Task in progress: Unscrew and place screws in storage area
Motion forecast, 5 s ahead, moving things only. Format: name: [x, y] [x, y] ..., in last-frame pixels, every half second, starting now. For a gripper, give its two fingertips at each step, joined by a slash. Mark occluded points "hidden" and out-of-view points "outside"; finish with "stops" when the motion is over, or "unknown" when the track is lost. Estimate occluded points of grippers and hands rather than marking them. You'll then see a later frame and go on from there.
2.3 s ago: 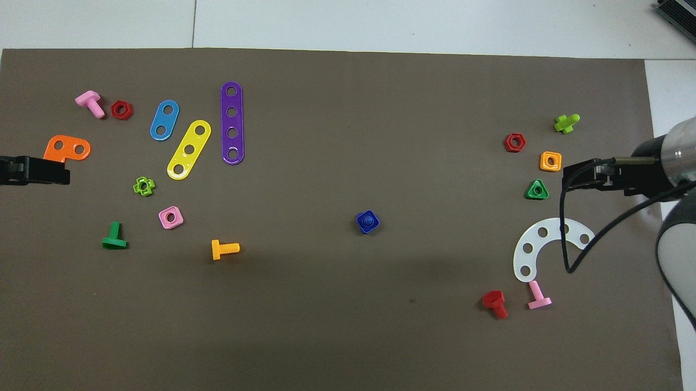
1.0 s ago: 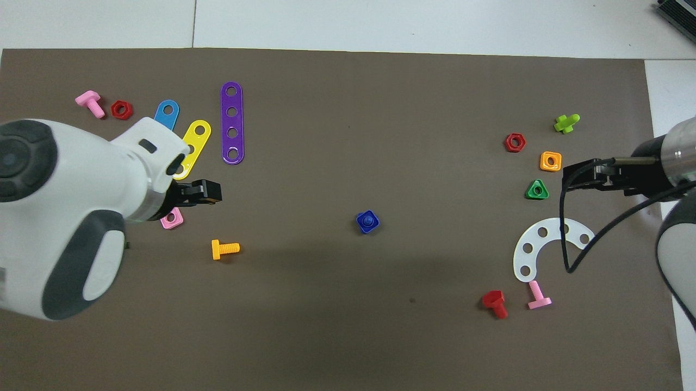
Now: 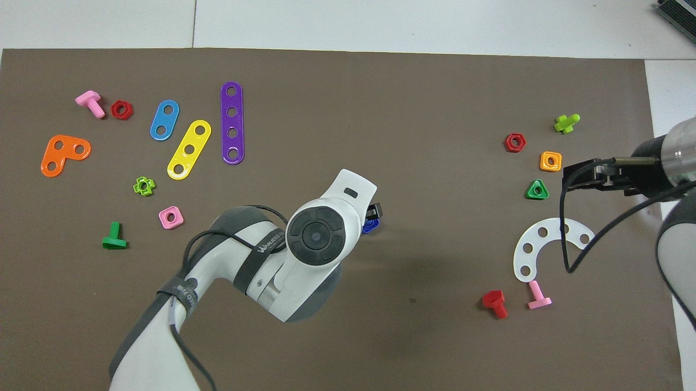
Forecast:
blue square nut: [368, 222] hidden hidden hidden hidden hidden [316, 174] [274, 170] [234, 185] [225, 196] [228, 197]
robot's left gripper: [363, 210]/[323, 222] [381, 213]/[343, 223] [381, 213]/[344, 222] [376, 215]/[347, 222] [370, 214]/[352, 219] [371, 211]/[352, 217] [331, 168]/[312, 179] [277, 156]/[257, 159] [236, 183]/[217, 180] [234, 193]/[201, 188] [175, 185]/[131, 182]
robot's right gripper: [626, 187]/[567, 184] [626, 187]/[567, 184] [626, 188]/[567, 184] [626, 188]/[567, 184] [626, 188]/[567, 184] [626, 188]/[567, 184] [626, 188]/[567, 184] [626, 188]/[567, 184] [627, 191]/[569, 187] [610, 190]/[553, 186] [482, 205]/[433, 202]

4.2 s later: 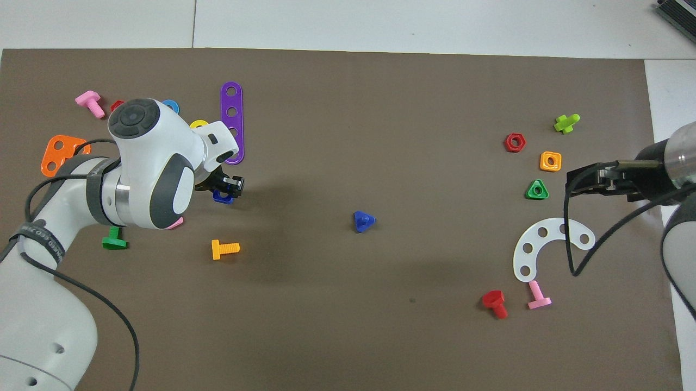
blue triangular-head screw: [364, 222] [364, 222] [364, 222] [364, 222] hidden hidden [397, 202] [472, 195] [493, 197] stops
robot's left gripper: [229, 192]/[211, 189] [229, 186]/[191, 180] [143, 196]/[95, 193] [73, 217]/[15, 216] [59, 212]/outside [57, 211]/outside [14, 177]/outside [27, 203]/outside [21, 206]/outside stops
robot's right gripper: [629, 193]/[571, 189] [572, 193]/[518, 188] [445, 210]/[400, 208] [400, 209]/[363, 210] [385, 220]/[356, 222] [374, 220]/[367, 220] [406, 202]/[398, 202] [484, 189]/[476, 190] [506, 193]/[498, 194] [508, 192]/[498, 194] [546, 169]/[504, 172]

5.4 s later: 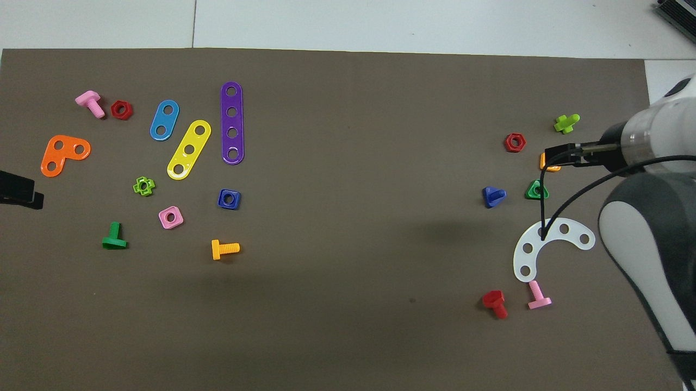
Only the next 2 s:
robot's right gripper: [605, 157]/[552, 159] [645, 158]/[584, 160] [643, 175]/[583, 176] [642, 190]/[582, 189] [638, 187]/[579, 186]

